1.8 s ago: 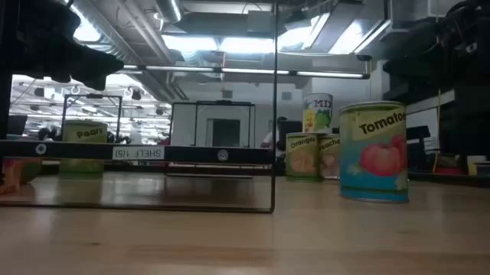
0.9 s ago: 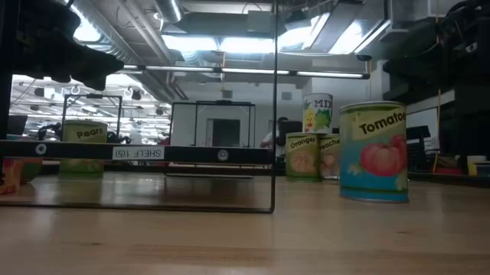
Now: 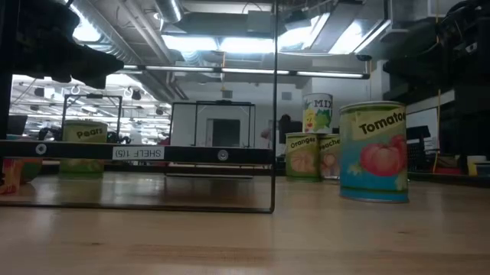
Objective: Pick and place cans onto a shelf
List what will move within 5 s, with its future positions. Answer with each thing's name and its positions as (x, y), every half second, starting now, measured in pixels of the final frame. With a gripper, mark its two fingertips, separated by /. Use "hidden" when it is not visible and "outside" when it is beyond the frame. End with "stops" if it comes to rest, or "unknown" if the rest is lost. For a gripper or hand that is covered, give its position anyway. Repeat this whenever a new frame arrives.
green Pears can: (83, 149) (83, 149) (83, 149) (83, 149) (83, 149) (83, 149) (83, 149) (83, 149) (83, 149) (86, 150) (99, 129)
robot's left gripper: (121, 65)/(114, 62) (132, 60)/(130, 57) (134, 54)/(131, 47) (144, 38)/(145, 30) (154, 48)/(159, 42) (122, 82)/(129, 78) (105, 107)/(114, 107) (100, 122)/(108, 124) (97, 126)/(103, 129) (100, 127)/(101, 127) (107, 111)/(107, 111)

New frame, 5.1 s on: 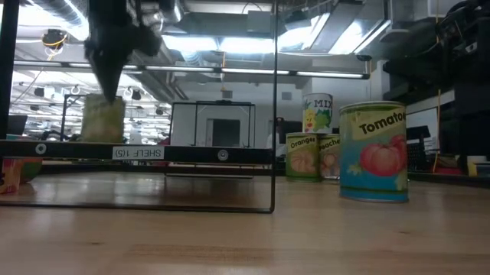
green Pears can: (103, 124) (132, 71) (109, 91) (111, 97) (114, 96) stops
robot's left gripper: (112, 99)/(112, 99) (128, 32)/(128, 32) (106, 47)/(106, 47) (110, 57)/(110, 57) (118, 56)/(116, 54) (129, 57)/(125, 48) (141, 12)/(137, 0) outside (101, 42)/(95, 36) (100, 47)/(94, 41) (100, 47)/(94, 41)
robot's right gripper: (385, 67)/(383, 69) (385, 67)/(383, 69) (385, 67)/(383, 69) (385, 67)/(383, 69) (385, 67)/(383, 69) (385, 67)/(383, 69) (387, 63)/(381, 70) (393, 20)/(385, 31) (345, 17)/(346, 23) (312, 71)/(313, 72) (315, 80)/(316, 81)

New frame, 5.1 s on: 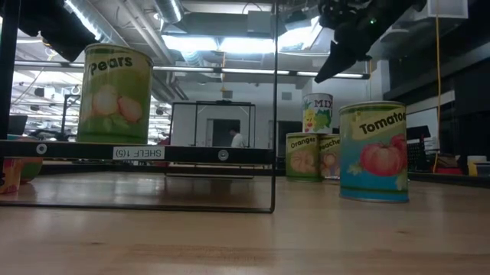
white MIX can: (318, 114) (318, 114) (319, 113) (320, 113) (317, 109) (304, 82) (256, 72) (232, 116) (233, 134) stops
robot's right gripper: (316, 82)/(317, 82) (315, 94)/(316, 94) (314, 98)/(315, 97) (314, 97)/(315, 97) (315, 97)/(315, 97) (299, 61)/(299, 61) (251, 53)/(251, 54) (227, 99)/(228, 99) (227, 115)/(227, 115) stops

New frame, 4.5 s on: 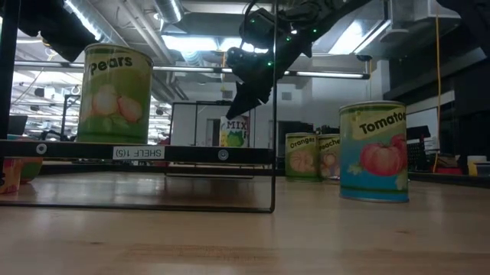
green Oranges can: (303, 157) (303, 157) (303, 157) (303, 157) (303, 157) (303, 157) (303, 157) (301, 157) (299, 157) (297, 144) (270, 80)
robot's right gripper: (228, 117)/(228, 117) (228, 117)/(229, 117) (227, 117)/(229, 118) (254, 74)/(255, 77) (283, 102)/(283, 103) (292, 118)/(293, 119) (296, 134)/(297, 134) (295, 138)/(296, 138) (295, 138)/(295, 138) (293, 116)/(294, 116) (271, 43)/(271, 43)

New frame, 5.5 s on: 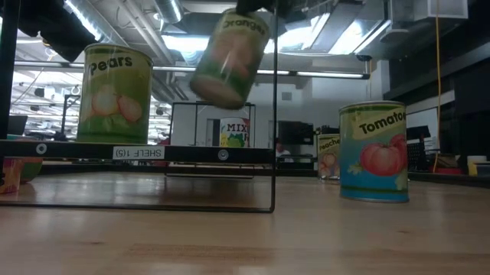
green Oranges can: (230, 60) (215, 98) (212, 97) (206, 99) stops
robot's left gripper: (100, 47)/(94, 41) (100, 47)/(94, 41) (100, 47)/(94, 41) (100, 47)/(94, 41) (100, 47)/(94, 41) (100, 47)/(94, 41) (100, 47)/(94, 41) (101, 44)/(96, 36) (108, 77)/(104, 70) (74, 124)/(72, 118) (44, 142)/(41, 136)
robot's right gripper: (242, 16)/(242, 16) (224, 52)/(224, 52) (222, 50)/(222, 51) (217, 45)/(218, 50) (217, 45)/(218, 50) (217, 46)/(218, 51) (244, 26)/(243, 31) (277, 13)/(275, 17) (285, 74)/(283, 77) stops

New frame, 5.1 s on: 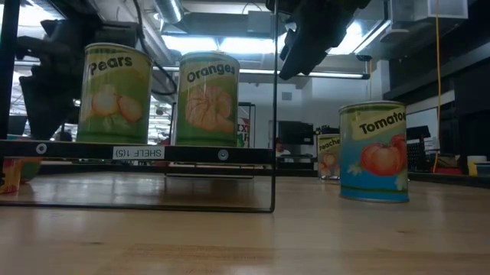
robot's left gripper: (42, 143)/(39, 138) (22, 142)/(18, 136) outside outside outside (13, 111)/(4, 105) outside outside outside outside outside
robot's right gripper: (286, 74)/(283, 78) (284, 73)/(282, 77) (286, 71)/(284, 76) (290, 68)/(288, 73) (290, 68)/(288, 73) (290, 68)/(288, 73) (291, 68)/(288, 73) (298, 62)/(294, 68) (302, 59)/(298, 65) stops

